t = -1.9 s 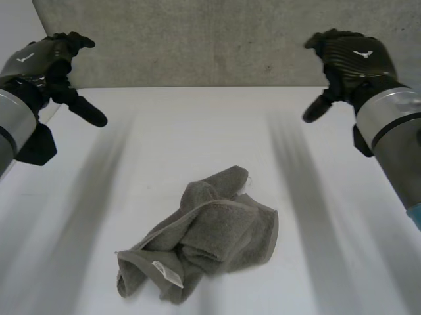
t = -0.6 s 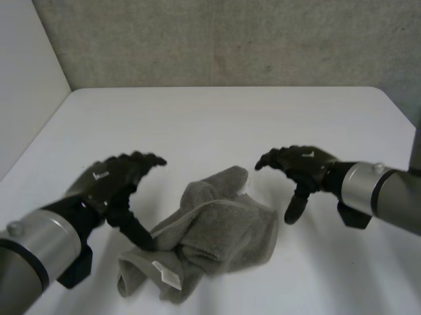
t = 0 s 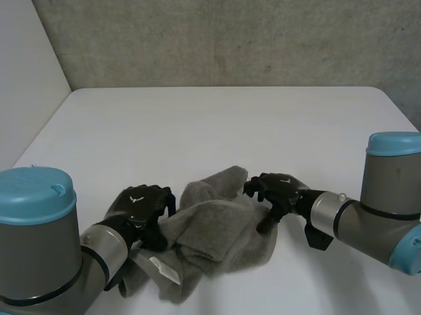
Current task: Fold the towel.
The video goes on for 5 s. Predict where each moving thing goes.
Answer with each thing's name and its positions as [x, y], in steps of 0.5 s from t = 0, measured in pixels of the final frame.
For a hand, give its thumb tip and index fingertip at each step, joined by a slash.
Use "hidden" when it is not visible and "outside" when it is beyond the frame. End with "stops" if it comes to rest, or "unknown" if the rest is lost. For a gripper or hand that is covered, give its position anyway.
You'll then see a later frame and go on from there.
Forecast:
gray towel: [203, 233] [218, 131] [231, 63] [230, 134] [231, 177] [232, 178] [235, 176] [246, 176] [255, 175] stops
left robot hand: [162, 246]/[172, 214] [150, 166]/[159, 144] [141, 112]/[150, 97] [146, 161]/[154, 144] [149, 190]/[157, 172] [151, 189]/[157, 172] [155, 194]/[161, 174] [153, 208]/[164, 181] [152, 217]/[166, 185] [156, 203]/[167, 182] [153, 202]/[164, 179]
right robot hand: [261, 230]/[248, 195] [294, 146]/[283, 121] [319, 94]/[309, 77] [309, 170]/[296, 149] [300, 226]/[285, 202] [309, 218]/[296, 193] [339, 178]/[332, 158] [363, 170]/[356, 152] [382, 164]/[376, 148] [380, 168]/[373, 152] [378, 171]/[370, 155]

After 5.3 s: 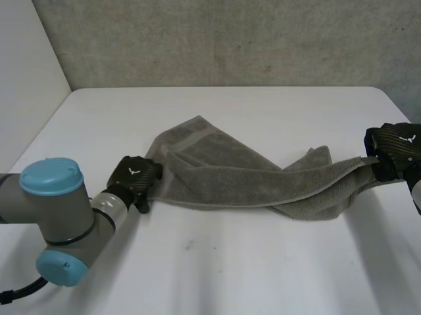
gray towel: [254, 177] [254, 177] [254, 177] [250, 176] [231, 176] [220, 160] [214, 134] [218, 164] [226, 178] [229, 175] [230, 175]
left robot hand: [145, 211]/[159, 178] [139, 203]/[150, 181] [143, 196]/[152, 179] [137, 185]/[145, 172] [89, 139]/[98, 124] [77, 125]/[86, 111] [89, 131]/[97, 121] [86, 186]/[94, 175] [93, 165]/[101, 154] [122, 150]/[131, 114] [124, 168]/[132, 111]
right robot hand: [378, 172]/[370, 156] [377, 174]/[369, 158] [375, 177]/[367, 161] [377, 173]/[368, 158] [391, 147]/[381, 135] [373, 137]/[362, 125] [334, 138]/[323, 124] [335, 197]/[318, 182] [341, 183]/[325, 170] [338, 160]/[320, 131] [349, 182]/[330, 148]

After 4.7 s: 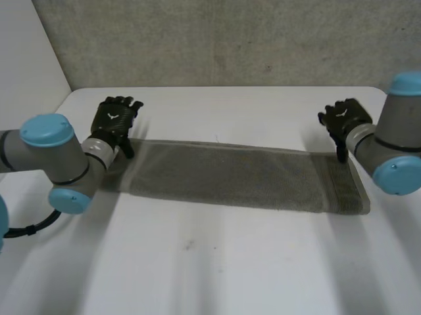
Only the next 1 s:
left robot hand: [131, 156]/[141, 104] [120, 176]/[125, 116] [115, 183]/[118, 119]
right robot hand: [343, 161]/[321, 121] [353, 195]/[336, 166] [392, 195]/[377, 166]

